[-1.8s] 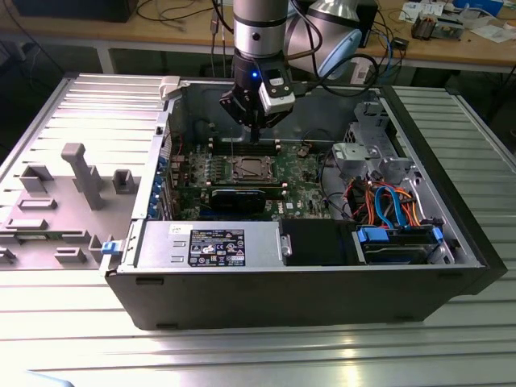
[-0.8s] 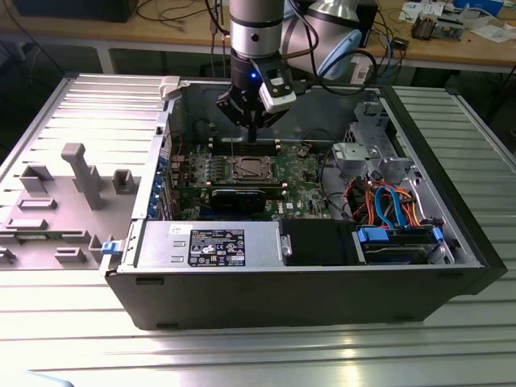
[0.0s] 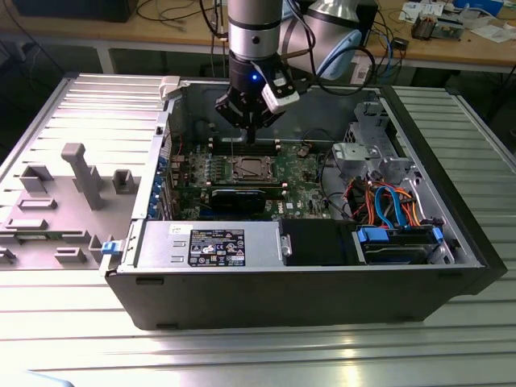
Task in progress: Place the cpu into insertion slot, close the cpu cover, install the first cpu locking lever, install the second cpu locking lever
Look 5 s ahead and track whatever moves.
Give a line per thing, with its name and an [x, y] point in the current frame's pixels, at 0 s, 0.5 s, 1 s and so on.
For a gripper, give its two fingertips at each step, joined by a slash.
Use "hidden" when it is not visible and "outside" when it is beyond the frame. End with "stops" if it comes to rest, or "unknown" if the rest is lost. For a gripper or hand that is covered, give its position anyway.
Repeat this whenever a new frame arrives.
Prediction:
gripper: [251, 143]/[250, 143] [248, 143]/[248, 143] [239, 143]/[239, 143] [234, 143]/[234, 143] [233, 143]/[233, 143] [228, 143]/[228, 143] [227, 142]/[227, 142] stops

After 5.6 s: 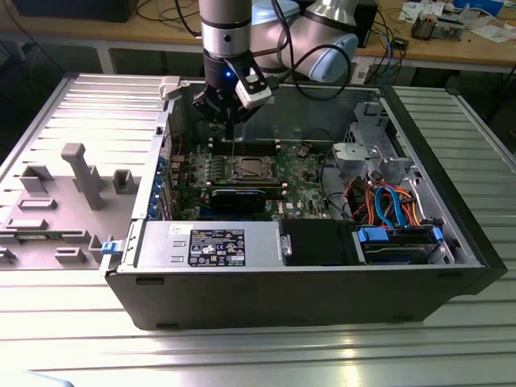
metal cpu locking lever: [234, 147] [240, 147] [245, 148] stops
gripper: [230, 138]/[230, 138] [238, 139]/[237, 139] [241, 140]/[240, 140] [241, 140]/[240, 140] [241, 140]/[240, 140] [243, 140]/[242, 140] [245, 141]/[245, 141] [248, 143]/[248, 143] stops

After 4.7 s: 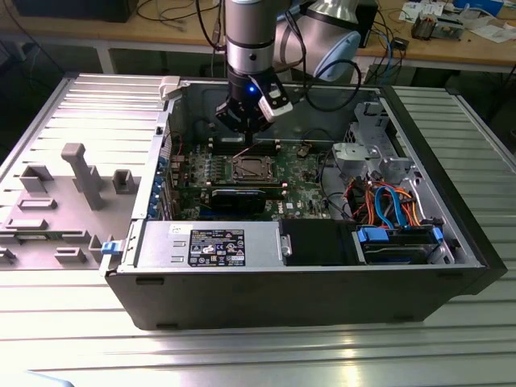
gripper: [248, 145]/[248, 145] [249, 145]/[248, 145] [251, 144]/[250, 144] [253, 145]/[253, 145] [257, 148]/[257, 148] [258, 152]/[258, 152] stops

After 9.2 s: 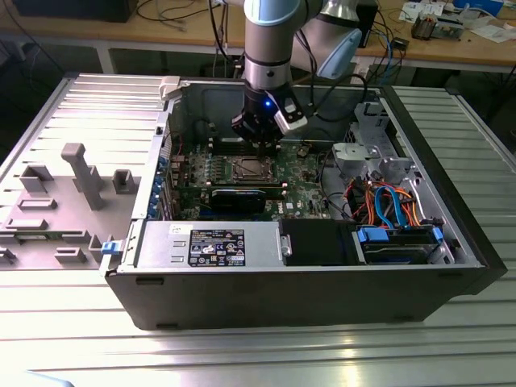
gripper: [261, 155]/[261, 155] [261, 155]/[261, 155] [261, 156]/[261, 156] [261, 156]/[261, 156] [261, 157]/[261, 157] [261, 157]/[261, 157] [261, 158]/[261, 158] [261, 159]/[261, 159] [261, 160]/[261, 160] [262, 162]/[261, 162] [262, 166]/[262, 166]

